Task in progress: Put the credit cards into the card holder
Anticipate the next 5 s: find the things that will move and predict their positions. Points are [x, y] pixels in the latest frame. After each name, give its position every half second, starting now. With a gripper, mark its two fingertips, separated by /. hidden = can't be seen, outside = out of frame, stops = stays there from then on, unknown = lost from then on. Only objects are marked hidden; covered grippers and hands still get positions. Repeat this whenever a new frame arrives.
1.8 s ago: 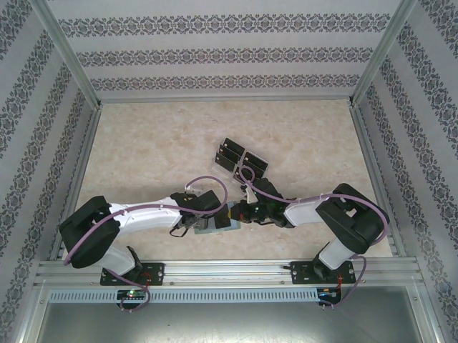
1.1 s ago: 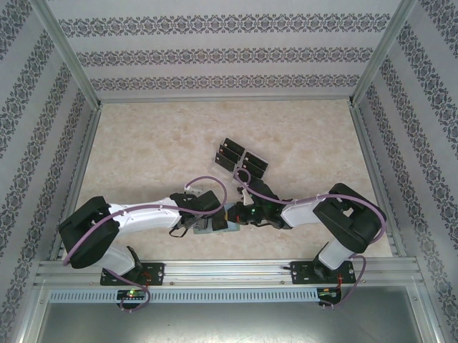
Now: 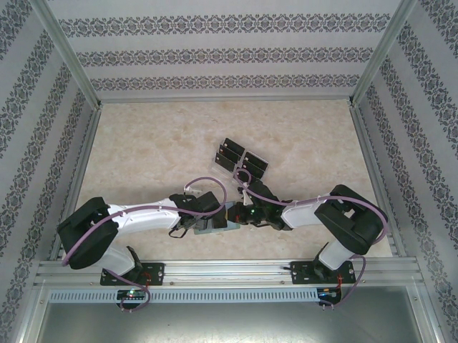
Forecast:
black credit card: [219, 217] [219, 217] [215, 218] [212, 219] [210, 220] [209, 220] [208, 221] stops
robot's left gripper: [180, 216]/[200, 219] [180, 216]/[200, 219] [180, 216]/[200, 219] [180, 216]/[200, 219] [175, 214]/[196, 216] [165, 221]/[186, 224] [169, 222]/[189, 224] [170, 223]/[190, 226] [170, 223]/[190, 226] [170, 223]/[190, 225] [164, 217]/[185, 217]
robot's right gripper: [226, 217]/[226, 217] [225, 217]/[226, 217] [221, 218]/[222, 218] [217, 220]/[218, 220] [216, 220]/[217, 220] [217, 220]/[217, 220] [215, 221]/[215, 221] [213, 223]/[213, 223] [212, 223]/[212, 223] [212, 216]/[217, 217] [216, 217]/[216, 217]

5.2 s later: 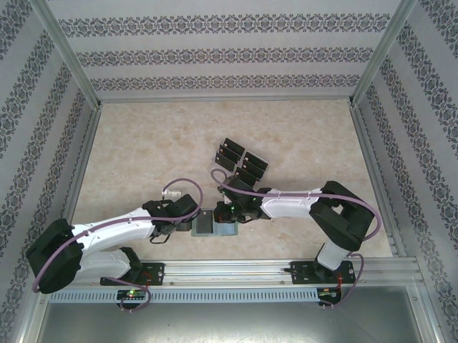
robot's left gripper: [163, 218]/[184, 218] [164, 220]/[184, 220] [165, 219]/[185, 220] [167, 219]/[187, 220] [168, 219]/[188, 220] [169, 219]/[189, 220] [169, 219]/[189, 219] [161, 213]/[182, 210] [148, 214]/[169, 210] [140, 217]/[161, 213] [163, 213]/[184, 211]
robot's right gripper: [216, 218]/[216, 218] [212, 220]/[212, 220] [211, 216]/[216, 216] [222, 220]/[231, 220] [220, 222]/[231, 222] [213, 222]/[223, 222] [207, 219]/[216, 220] [196, 218]/[206, 218] [179, 215]/[189, 215] [171, 205]/[181, 204] [227, 170]/[237, 169]

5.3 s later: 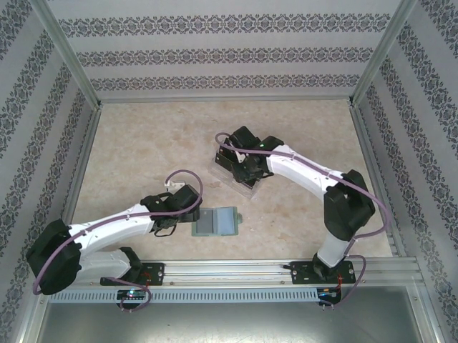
robot's right gripper: [239, 176]/[248, 172] [227, 162]/[234, 159] [225, 161]/[229, 158] [225, 158]/[228, 156] [223, 158]/[227, 155] [224, 158]/[228, 155] [226, 158]/[231, 155] [228, 155]/[232, 152] [228, 158]/[232, 155] stops

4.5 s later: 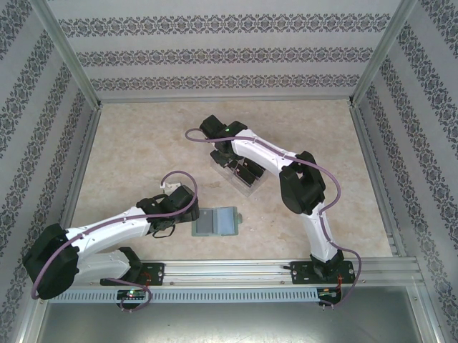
black credit card: [226, 161] [226, 161] [225, 162] [220, 161] [218, 160] [218, 159] [222, 152] [230, 178] [232, 208] [226, 213] [221, 218]
robot's left gripper: [172, 211]/[193, 208] [172, 211]/[193, 208] [172, 211]/[193, 208] [172, 211]/[193, 208] [172, 211]/[193, 208] [172, 210]/[193, 208] [172, 210]/[193, 208] [176, 212]/[196, 213] [179, 215]/[200, 219] [178, 216]/[198, 220] [176, 217]/[196, 221]
robot's right gripper: [227, 159]/[230, 156] [226, 159]/[232, 154] [227, 162]/[232, 158] [226, 160]/[229, 158] [226, 159]/[226, 159] [225, 157]/[226, 157] [222, 146]/[223, 146] [237, 182]/[237, 182] [232, 211]/[233, 211] [227, 214]/[227, 214] [224, 218]/[225, 218]

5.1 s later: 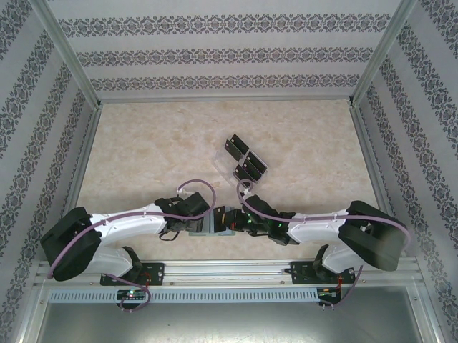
black credit card: [220, 219] [216, 219] [215, 219] [215, 219] [215, 220] [213, 220] [211, 219] [210, 219] [211, 218] [218, 217] [226, 215]
robot's left gripper: [176, 217]/[196, 221] [176, 217]/[196, 221] [175, 218]/[195, 221] [174, 218]/[194, 221] [171, 218]/[192, 220] [169, 218]/[190, 220] [169, 218]/[189, 220] [168, 218]/[189, 220] [168, 218]/[189, 220] [167, 219]/[188, 221] [171, 216]/[192, 218]
robot's right gripper: [223, 219]/[224, 219] [220, 219]/[221, 219] [220, 219]/[220, 219] [220, 220]/[220, 220] [220, 220]/[220, 220] [216, 220]/[216, 221] [216, 220]/[216, 220] [215, 219]/[215, 219] [216, 217]/[216, 217] [223, 218]/[223, 218] [232, 214]/[232, 214]

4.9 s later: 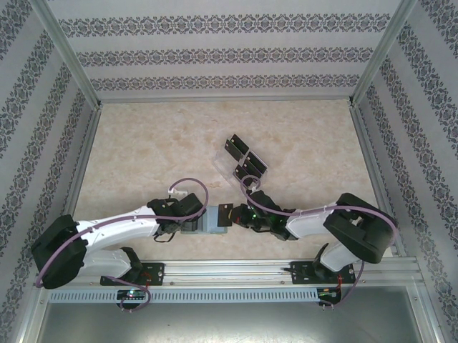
black credit card: [194, 220] [194, 220] [195, 220] [195, 220] hidden hidden [210, 221] stops
black credit card: [225, 215] [227, 214] [229, 214] [232, 213] [238, 209] [243, 204] [234, 206] [230, 215] stops
green card holder with clear sleeves: [204, 220] [204, 220] [204, 220] [205, 220] [210, 219] [219, 218] stops
robot's left gripper: [170, 218]/[191, 219] [174, 216]/[195, 217] [182, 217]/[202, 218] [182, 220]/[202, 220] [186, 221]/[207, 222] [197, 216]/[219, 217] [184, 215]/[207, 218] [184, 220]/[205, 224] [183, 219]/[204, 223] [185, 214]/[207, 217] [183, 215]/[205, 219]
robot's right gripper: [231, 215]/[231, 215] [233, 214]/[233, 214] [234, 214]/[235, 214] [236, 213]/[236, 213] [243, 209]/[243, 209] [247, 202]/[248, 202] [236, 206]/[236, 206] [234, 214]/[234, 214] stops

